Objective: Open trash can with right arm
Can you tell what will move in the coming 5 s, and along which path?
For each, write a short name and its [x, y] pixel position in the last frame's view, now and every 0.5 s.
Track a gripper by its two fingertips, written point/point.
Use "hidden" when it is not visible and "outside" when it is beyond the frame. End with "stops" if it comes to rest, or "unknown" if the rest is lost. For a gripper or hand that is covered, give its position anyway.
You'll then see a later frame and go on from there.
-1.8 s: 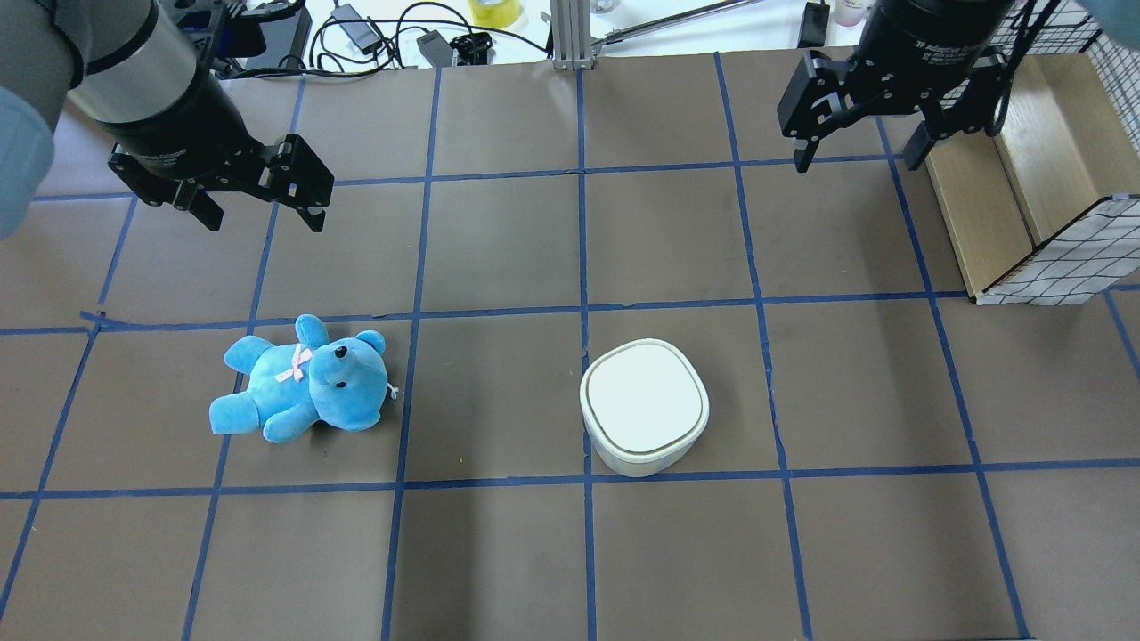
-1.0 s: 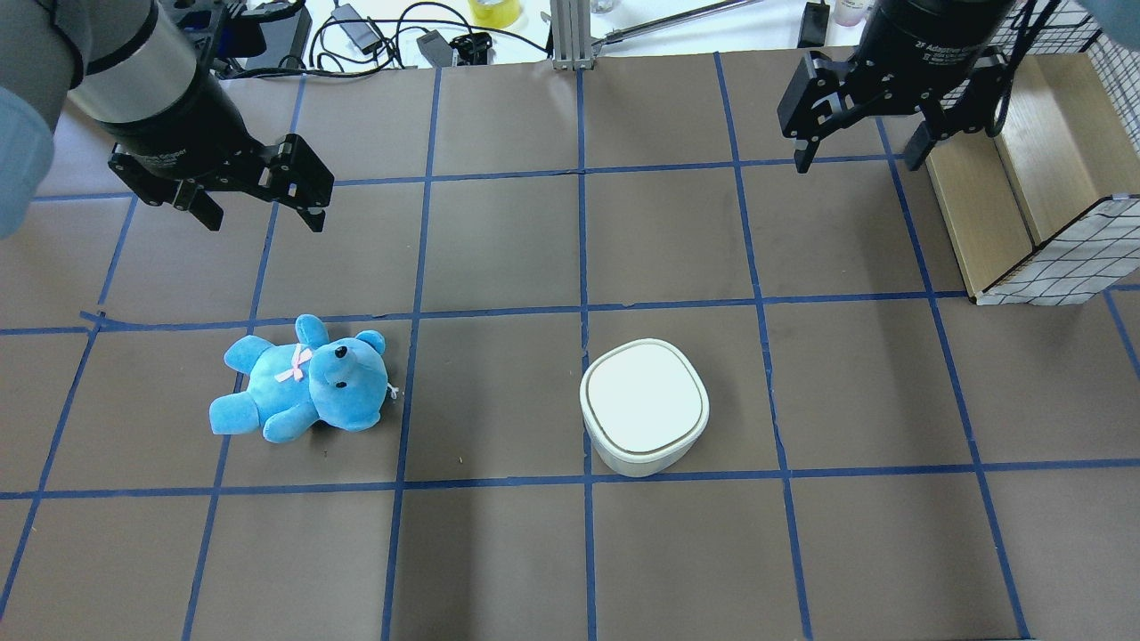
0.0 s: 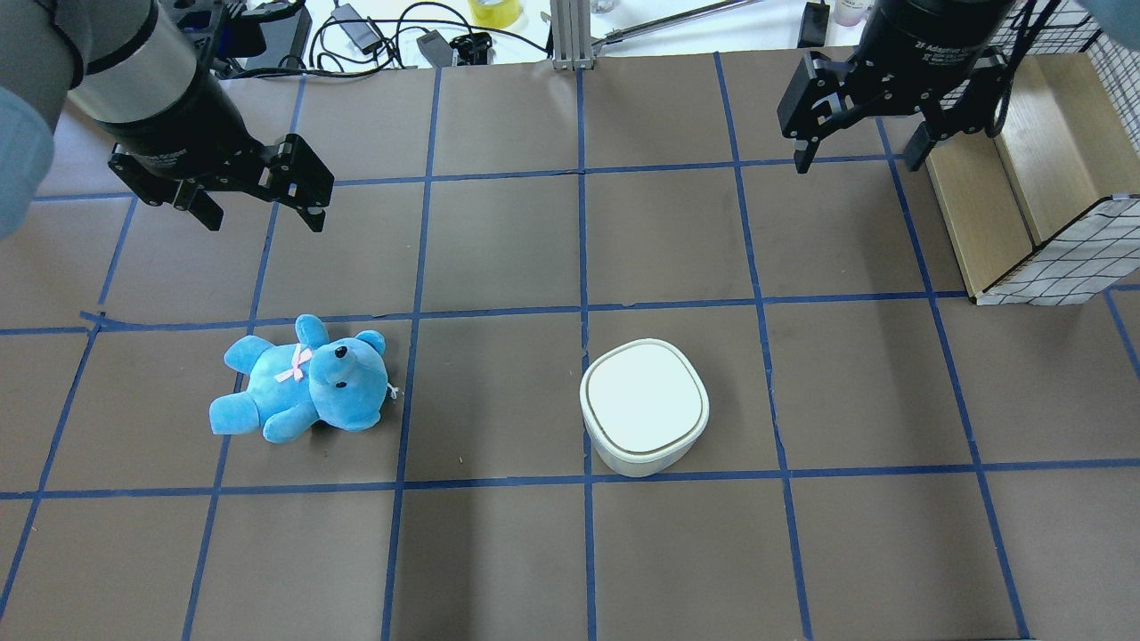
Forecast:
robot's right gripper: [804, 166]/[906, 163] [797, 168]/[893, 168] [737, 206]/[762, 209] [686, 262]/[686, 262] [654, 309]/[655, 309] [658, 345]/[658, 345] [661, 358]/[662, 358] [663, 369]/[663, 369] [664, 380]/[664, 381] [663, 393]/[663, 394] [664, 397]/[665, 397]

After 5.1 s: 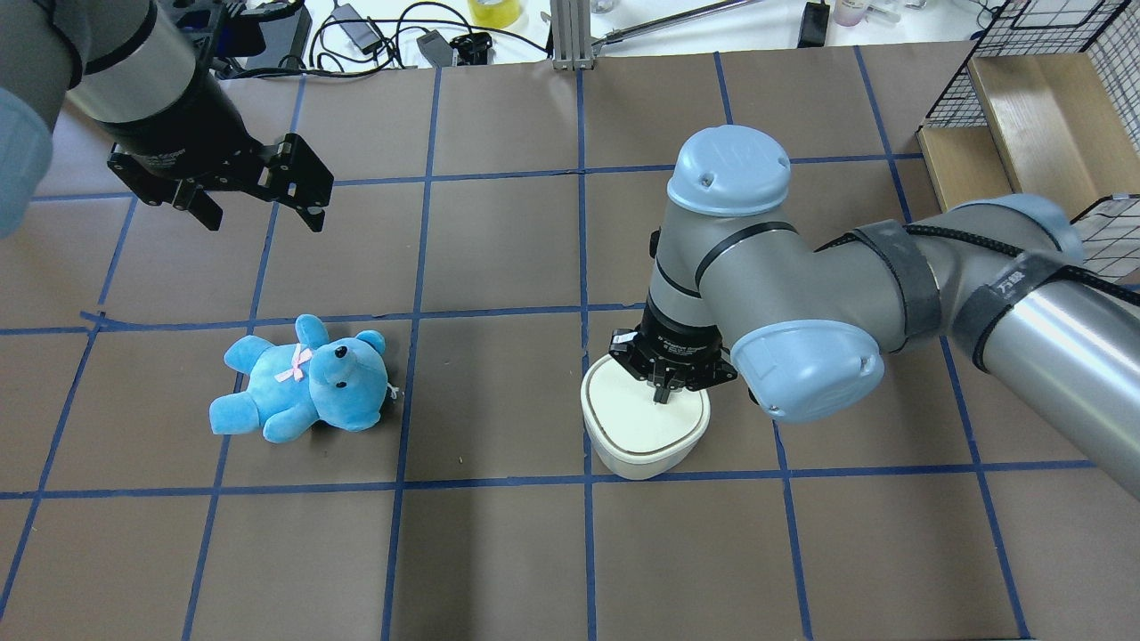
robot's right gripper: [664, 394]/[664, 394] [654, 356]/[655, 356] [664, 286]/[665, 286] [692, 233]/[730, 235] [731, 180]/[831, 172] [785, 159]/[882, 148] [795, 152]/[891, 148] [800, 180]/[896, 178] [816, 182]/[915, 177] stops

